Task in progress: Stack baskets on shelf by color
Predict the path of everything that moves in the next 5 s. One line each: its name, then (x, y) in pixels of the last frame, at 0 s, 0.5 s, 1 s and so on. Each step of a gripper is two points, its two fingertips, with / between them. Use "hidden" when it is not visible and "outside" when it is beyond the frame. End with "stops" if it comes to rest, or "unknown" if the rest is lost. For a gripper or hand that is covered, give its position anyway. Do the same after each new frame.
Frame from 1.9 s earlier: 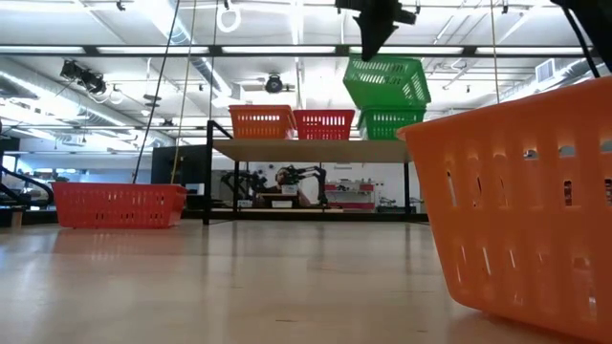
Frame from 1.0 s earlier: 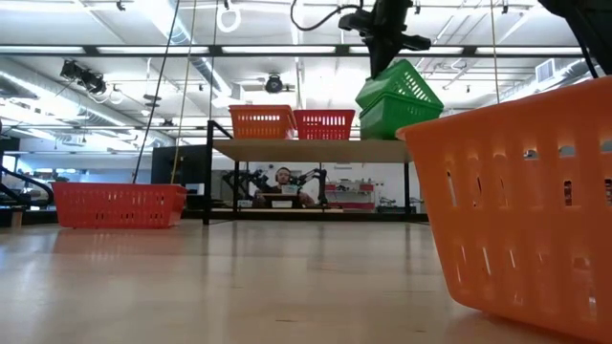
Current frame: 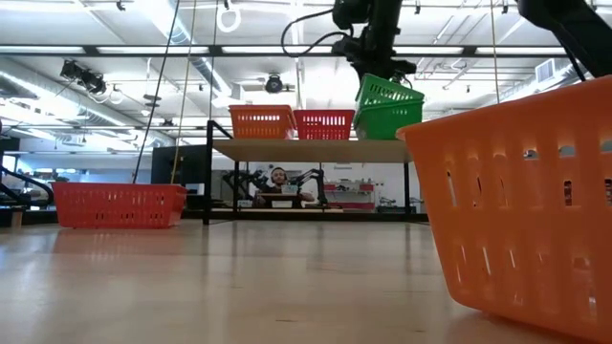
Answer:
green plastic basket: (388, 103) (390, 102) (390, 102) (390, 102) (389, 103) (387, 104) (386, 101) (386, 91) (386, 95) (387, 104) (388, 112)
robot's right gripper: (364, 100)/(370, 102) (374, 73)/(379, 75) (360, 70)/(372, 76) (350, 67)/(371, 79) (354, 85)/(370, 92) (366, 91)/(367, 91) (367, 89)/(367, 90) (375, 73)/(376, 73) (377, 79)/(378, 79) (376, 96)/(377, 97) (362, 90)/(372, 93)

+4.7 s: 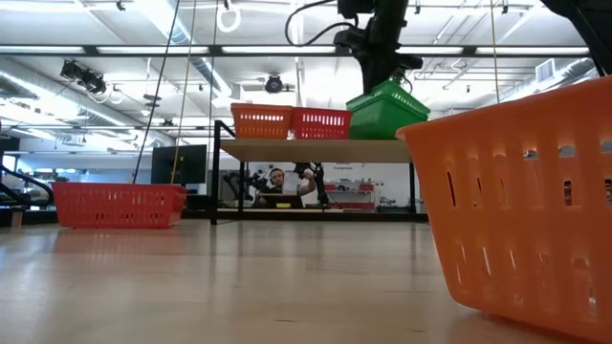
green plastic basket: (387, 108) (388, 115) (388, 120) (388, 120) (389, 120) (394, 120) stops
green plastic basket: (388, 120) (388, 123) (388, 125) (388, 125) (389, 125) (394, 125) stops
robot's right gripper: (366, 94)/(371, 96) (355, 72)/(367, 78) (373, 56)/(371, 61) (386, 75)/(382, 82) (412, 103)/(406, 106) (407, 112)/(402, 115) (419, 124)/(417, 125) (416, 122)/(416, 124) (414, 123)/(413, 124) (415, 124)/(413, 125) (401, 94)/(398, 97)

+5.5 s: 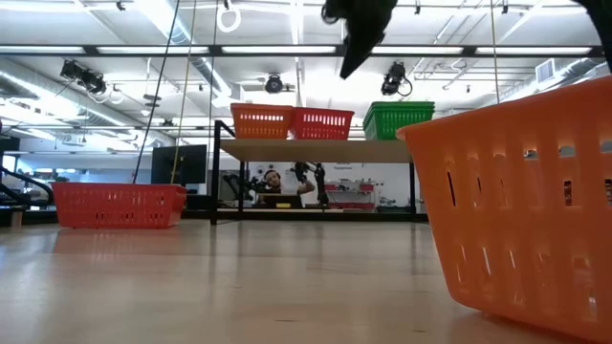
red plastic basket: (321, 124) (321, 124) (324, 123) (324, 123) (327, 124) (331, 124) stops
robot's right gripper: (344, 72)/(342, 77) (333, 114)/(332, 117) (341, 120)/(341, 122) (344, 121)/(346, 123) (343, 120)/(344, 122) (343, 121)/(344, 122) (354, 123)/(354, 124) (350, 122)/(349, 123) stops

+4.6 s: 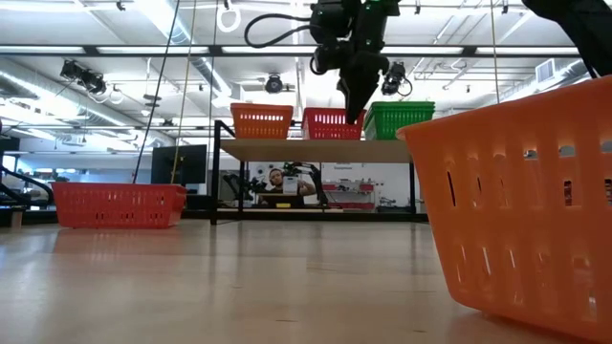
red plastic basket: (120, 205) (120, 205) (120, 205) (120, 205) (120, 205) (120, 205) (120, 205) (120, 205) (138, 186) (216, 58) (249, 21)
robot's left gripper: outside outside outside outside outside (132, 103)/(136, 102) (123, 150)/(119, 150) (110, 189)/(104, 196) (113, 197)/(112, 197) (189, 40)/(188, 40) outside
robot's right gripper: (350, 122)/(349, 123) (348, 122)/(348, 123) (347, 121)/(348, 123) (341, 115)/(342, 117) (332, 68)/(333, 73) (348, 31)/(349, 43) (348, 12)/(347, 27) (348, 11)/(347, 25) (349, 11)/(347, 25) (348, 1)/(338, 13) outside

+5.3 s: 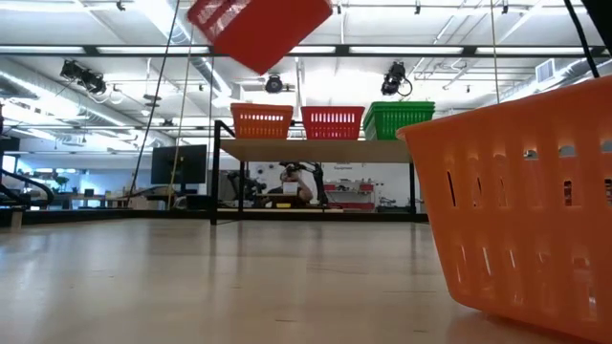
red plastic basket: (260, 17) (271, 2) (281, 0) (305, 40) (325, 77) (329, 98) (324, 106) (322, 113) (323, 119) stops
robot's right gripper: outside outside outside (313, 20)/(313, 20) (330, 67)/(330, 67) (321, 78)/(321, 78) (323, 99)/(323, 99) (322, 101)/(322, 104) (323, 84)/(323, 91) (320, 101)/(322, 105) (331, 115)/(333, 117)

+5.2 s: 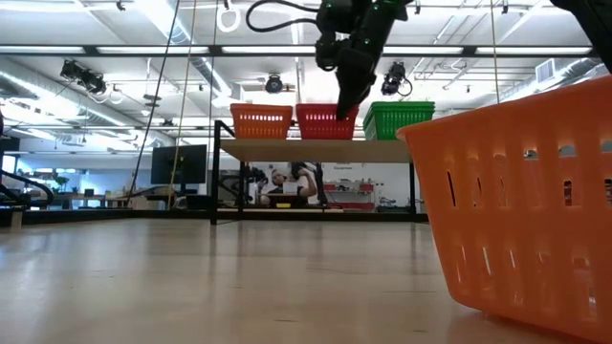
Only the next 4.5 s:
orange plastic basket: (526, 210) (526, 210) (526, 210) (526, 210) (526, 210) (526, 210) (526, 210) (525, 210) (482, 189) (390, 208)
robot's right gripper: (338, 118)/(339, 120) (341, 119)/(341, 120) (343, 119)/(343, 121) (347, 82)/(345, 85) outside/(370, 11) outside outside (563, 86)/(493, 120) (437, 166)/(404, 173) (354, 171)/(351, 167)

